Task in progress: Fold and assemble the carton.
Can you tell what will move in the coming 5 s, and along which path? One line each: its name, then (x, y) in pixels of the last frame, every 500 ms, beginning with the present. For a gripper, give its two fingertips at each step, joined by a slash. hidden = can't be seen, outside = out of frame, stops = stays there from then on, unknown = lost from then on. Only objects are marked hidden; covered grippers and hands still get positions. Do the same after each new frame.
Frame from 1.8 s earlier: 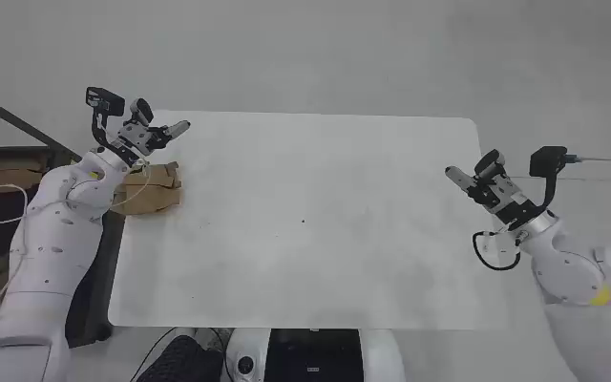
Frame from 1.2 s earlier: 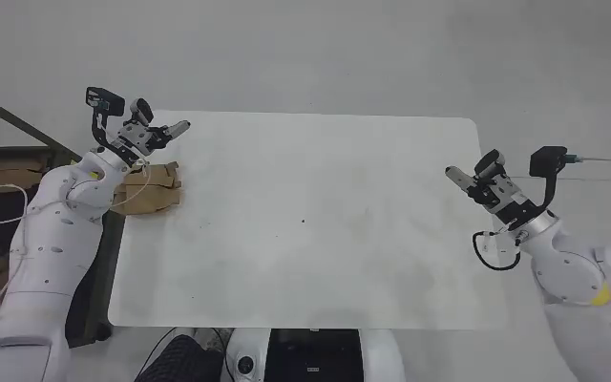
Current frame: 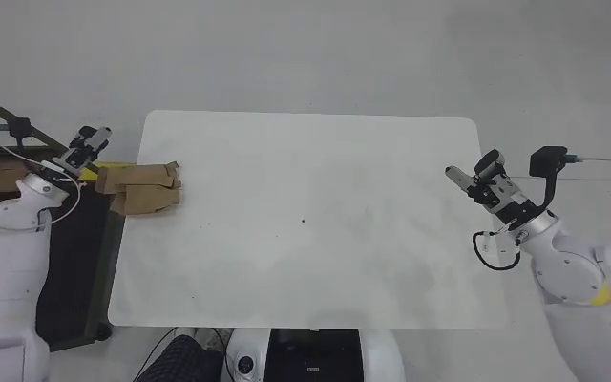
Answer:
brown cardboard carton: (141, 188) (141, 188) (141, 188) (141, 188) (141, 188) (141, 188) (141, 188) (142, 187) (132, 170) (153, 161) (198, 165)
robot's left gripper: (99, 132)/(108, 130) (78, 166)/(77, 152) (77, 173)/(74, 157) (75, 182)/(75, 163) (66, 211)/(57, 184) (92, 216)/(88, 190) (106, 199)/(104, 175) (110, 190)/(106, 171) (94, 159)/(94, 159) (97, 128)/(97, 128) (149, 115)/(149, 115)

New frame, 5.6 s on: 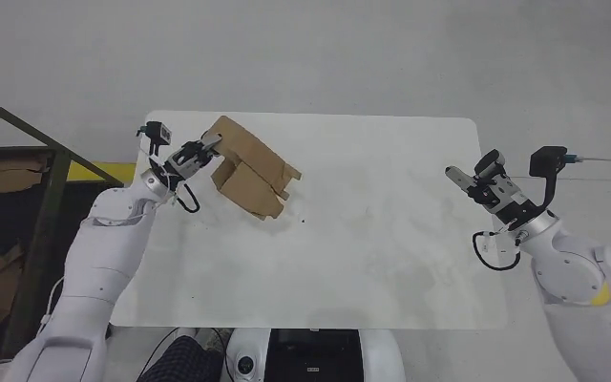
brown cardboard carton: (252, 169) (299, 192) (317, 200) (324, 202) (324, 202) (324, 202) (324, 202) (324, 202) (323, 202) (322, 201) (320, 198)
robot's left gripper: (222, 135)/(222, 135) (278, 154)/(278, 154) (304, 164)/(304, 164) (303, 162)/(303, 162) (303, 162)/(303, 162) (303, 162)/(303, 162) (303, 162)/(303, 162) (303, 162)/(303, 162) (303, 162)/(303, 162) (305, 162)/(305, 162) (298, 158)/(298, 157)
robot's right gripper: (446, 171)/(479, 154) (446, 171)/(479, 154) (446, 171)/(479, 154) (446, 171)/(479, 154) (446, 171)/(479, 154) (446, 171)/(479, 154) (446, 171)/(479, 154) (445, 172)/(477, 155) (397, 211)/(416, 184) (363, 239)/(374, 210) (358, 247)/(361, 230)

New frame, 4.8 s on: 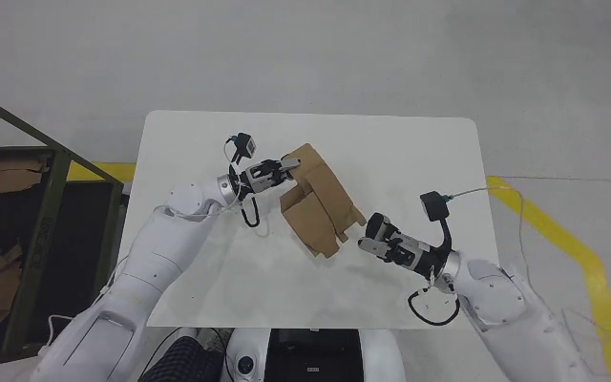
brown cardboard carton: (321, 201) (319, 194) (328, 206) (332, 209) (339, 195) (348, 176) (354, 167) (357, 163) (352, 167) (348, 197) (349, 227)
robot's left gripper: (301, 161)/(301, 161) (300, 155)/(300, 154) (315, 164)/(315, 164) (320, 166)/(320, 166) (307, 159)/(297, 140) (317, 179)/(308, 157) (338, 193)/(335, 171) (346, 189)/(346, 177) (339, 182)/(339, 182) (324, 206)/(324, 206) (323, 228)/(323, 228)
robot's right gripper: (361, 244)/(364, 221) (366, 239)/(369, 229) (359, 226)/(357, 221) (350, 222)/(350, 221) (363, 204)/(363, 204) (370, 188)/(370, 188) (372, 179)/(372, 179) (375, 177)/(375, 177) (399, 169)/(394, 182) (406, 190)/(388, 201) (389, 212)/(368, 217)

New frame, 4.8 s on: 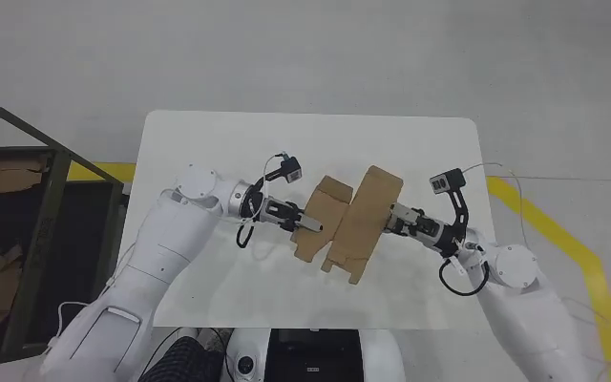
brown cardboard carton: (348, 222) (350, 236) (358, 219) (378, 194) (384, 185) (378, 190) (374, 193) (347, 198) (341, 222) stops
robot's left gripper: (323, 228)/(323, 228) (324, 238)/(325, 238) (319, 223)/(318, 217) (323, 199)/(329, 189) (328, 191)/(333, 177) (334, 184)/(338, 173) (335, 179)/(335, 179) (311, 180)/(311, 180) (313, 198)/(313, 198) stops
robot's right gripper: (394, 208)/(373, 213) (375, 215)/(364, 219) (375, 206)/(375, 206) (396, 185)/(395, 185) (395, 185)/(394, 185) (391, 187)/(391, 187) (402, 182)/(393, 191) (418, 201)/(392, 209) (407, 221)/(373, 225) (380, 233)/(362, 235) (365, 240)/(364, 240)

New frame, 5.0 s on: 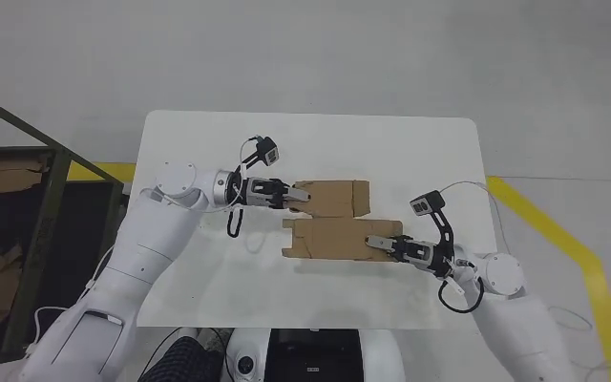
brown cardboard carton: (339, 223) (342, 222) (346, 221) (344, 222) (342, 223) (341, 222) (342, 220) (342, 215) (342, 210) (338, 217) (338, 214)
robot's left gripper: (311, 198)/(311, 197) (300, 200)/(292, 177) (302, 200)/(292, 173) (303, 194)/(291, 169) (305, 193)/(298, 171) (313, 194)/(313, 176) (319, 194)/(325, 186) (321, 193)/(322, 192) (318, 185)/(318, 185) (318, 193)/(318, 193) (318, 192)/(318, 192)
robot's right gripper: (365, 240)/(364, 240) (372, 234)/(371, 234) (368, 237)/(368, 237) (366, 239)/(365, 239) (364, 239)/(364, 239) (363, 239)/(363, 239) (365, 237)/(364, 237) (366, 236)/(365, 236) (385, 225)/(375, 230) (423, 210)/(409, 212) (432, 210)/(416, 209)

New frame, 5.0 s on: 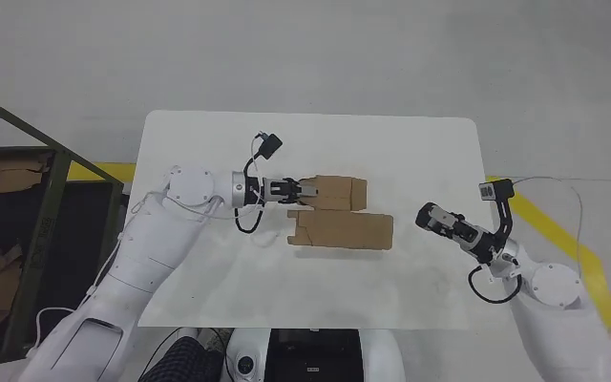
brown cardboard carton: (338, 214) (342, 205) (348, 205) (349, 205) (350, 205) (350, 204) (346, 202) (339, 201) (334, 212) (340, 221) (345, 226)
robot's left gripper: (318, 192)/(318, 192) (318, 184)/(318, 184) (323, 184)/(323, 184) (323, 186)/(323, 186) (317, 188)/(323, 180) (316, 181)/(318, 179) (321, 181)/(321, 181) (318, 181)/(318, 181) (325, 195)/(325, 195) (333, 203)/(333, 202) (336, 205)/(336, 205)
robot's right gripper: (432, 210)/(416, 209) (412, 233)/(399, 228) (379, 241)/(374, 237) (374, 236)/(374, 236) (375, 233)/(375, 233) (375, 234)/(375, 234) (377, 236)/(377, 236) (418, 219)/(407, 218) (414, 221)/(393, 214) (402, 222)/(374, 214) (392, 218)/(366, 216)

